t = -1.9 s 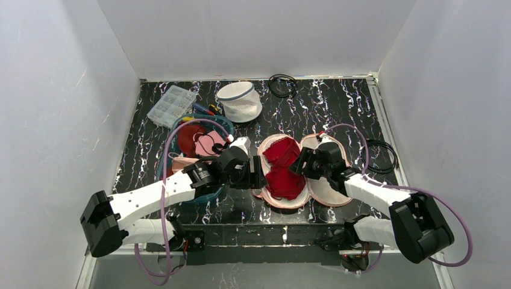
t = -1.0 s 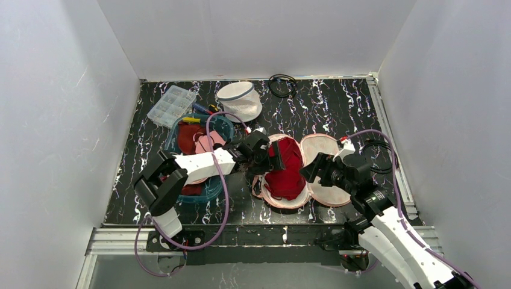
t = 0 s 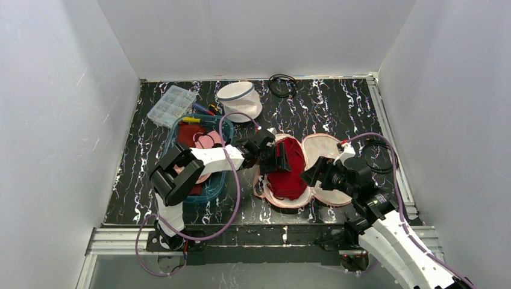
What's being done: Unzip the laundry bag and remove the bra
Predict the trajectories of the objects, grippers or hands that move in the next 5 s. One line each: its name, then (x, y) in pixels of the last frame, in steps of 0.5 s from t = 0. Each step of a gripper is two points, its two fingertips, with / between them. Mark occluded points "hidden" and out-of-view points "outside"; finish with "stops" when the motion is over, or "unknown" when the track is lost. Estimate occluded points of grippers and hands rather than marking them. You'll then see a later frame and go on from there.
dark red bra: (287, 168) (289, 168) (289, 167) (288, 167) (289, 171) (290, 182) (290, 187) (290, 179) (294, 172) stops
robot's left gripper: (277, 172)/(290, 170) (283, 172)/(284, 172) (284, 165)/(286, 165) (281, 164)/(283, 164) (284, 160)/(285, 160) (286, 174)/(287, 174) (282, 185)/(283, 185) (286, 167)/(287, 167) (290, 159)/(291, 160) (284, 151)/(292, 155) (275, 153)/(288, 158)

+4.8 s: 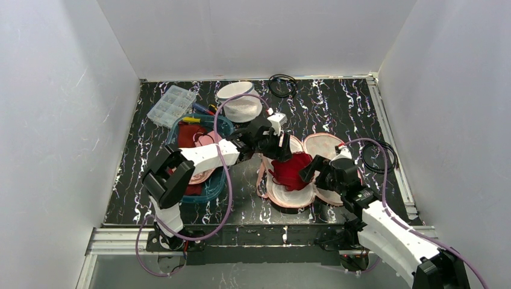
dark red bra: (291, 171) (289, 170) (285, 158) (279, 159) (274, 165) (275, 168) (258, 147) (215, 111) (200, 110) (205, 127) (206, 133)
robot's left gripper: (280, 152)/(292, 157) (258, 155)/(273, 158) (238, 159)/(257, 159) (242, 154)/(257, 165) (254, 153)/(269, 168) (267, 164)/(270, 168) (255, 153)/(257, 154) (203, 110)/(205, 109) (196, 119)/(197, 118) (198, 131)/(199, 130) (200, 140)/(201, 139)
robot's right gripper: (299, 171)/(316, 177) (296, 168)/(308, 171) (298, 154)/(299, 154) (285, 157)/(286, 156) (282, 156)/(283, 156) (283, 158)/(283, 158) (286, 149)/(297, 143) (298, 165)/(313, 164) (300, 177)/(313, 176) stops

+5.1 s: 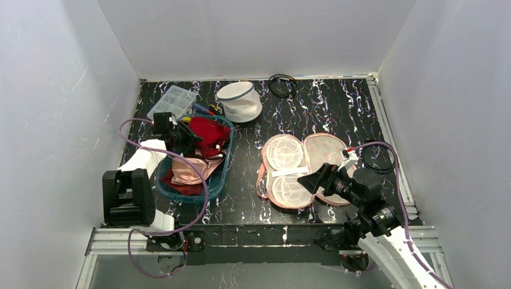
dark red bra: (207, 135) (207, 135) (208, 135) (208, 136) (209, 136) (209, 136) (206, 135) (197, 134) stops
teal plastic basket of clothes: (195, 159) (195, 159) (195, 159) (195, 159) (195, 159) (195, 159) (194, 158) (186, 155) (180, 155) stops
robot's left gripper: (198, 145)/(202, 139) (186, 130)/(192, 124) (203, 128)/(203, 128) (203, 142)/(203, 141) (197, 142)/(199, 140) (213, 144)/(230, 141) (215, 163)/(229, 165) (203, 168)/(213, 168) (215, 169)/(232, 169) (253, 192)/(271, 187) (265, 188)/(269, 187)

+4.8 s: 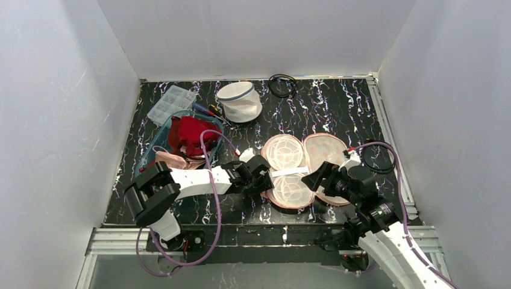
peach patterned clamshell laundry bag: (311, 171) (294, 178) (280, 181) (275, 182) (275, 180) (274, 177) (276, 175) (272, 177) (267, 179) stops
robot's left gripper: (262, 190)/(273, 186) (257, 189)/(258, 189) (229, 195)/(230, 194) (227, 197)/(229, 196) (227, 197)/(234, 194) (229, 184)/(243, 181) (226, 185)/(238, 182) (238, 183)/(250, 181) (227, 182)/(242, 178) (218, 186)/(234, 181) (222, 187)/(240, 182)
robot's right gripper: (303, 178)/(318, 182) (303, 179)/(319, 183) (311, 176)/(329, 184) (317, 185)/(329, 191) (322, 188)/(322, 188) (319, 168)/(319, 168) (311, 161)/(311, 161) (290, 157)/(290, 157) (264, 172)/(264, 172) (250, 183)/(252, 182) (262, 172)/(276, 163)

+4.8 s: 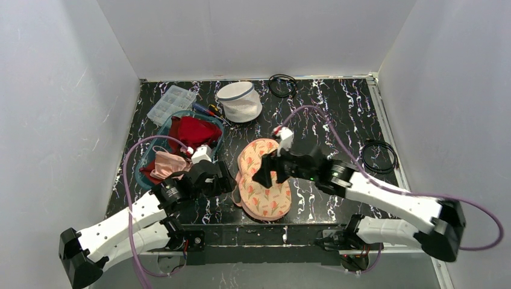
peach patterned clamshell laundry bag: (263, 180) (264, 180) (263, 180) (261, 180) (261, 180) (261, 179) (261, 178) (261, 179) (279, 162) (304, 139) (319, 114)
robot's left gripper: (218, 187)/(236, 182) (230, 185)/(244, 183) (236, 188)/(237, 188) (233, 181)/(240, 180) (253, 183)/(254, 183) (247, 186)/(248, 185) (247, 185)/(248, 185) (247, 185)/(248, 185) (237, 185)/(238, 185) (224, 189)/(226, 188) (219, 191)/(221, 190)
robot's right gripper: (253, 177)/(267, 167) (279, 192)/(294, 188) (280, 187)/(293, 185) (285, 189)/(302, 188) (283, 185)/(299, 187) (278, 180)/(292, 185) (270, 183)/(278, 187) (270, 189)/(271, 190) (278, 169)/(278, 169) (314, 134)/(314, 134) (334, 92)/(334, 92)

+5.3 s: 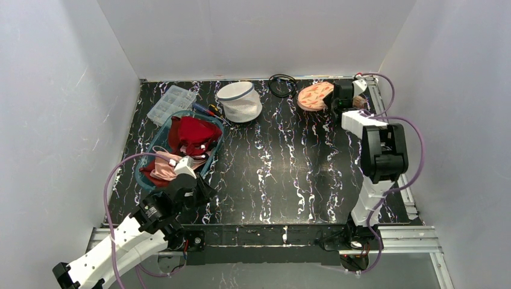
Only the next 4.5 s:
robot's left gripper: (214, 192)/(217, 191) (212, 195)/(215, 194) (215, 197)/(217, 196) (215, 198)/(218, 197) (216, 197)/(219, 196) (213, 196)/(216, 195) (210, 195)/(213, 195) (197, 177)/(217, 172) (209, 131)/(234, 124) (214, 121)/(227, 104)
robot's right gripper: (329, 96)/(329, 96) (319, 98)/(325, 106) (318, 116)/(328, 128) (310, 116)/(314, 122) (306, 109)/(315, 118) (318, 94)/(321, 98) (315, 92)/(321, 99) (287, 54)/(307, 58) (288, 136)/(309, 136) (288, 183)/(303, 187)

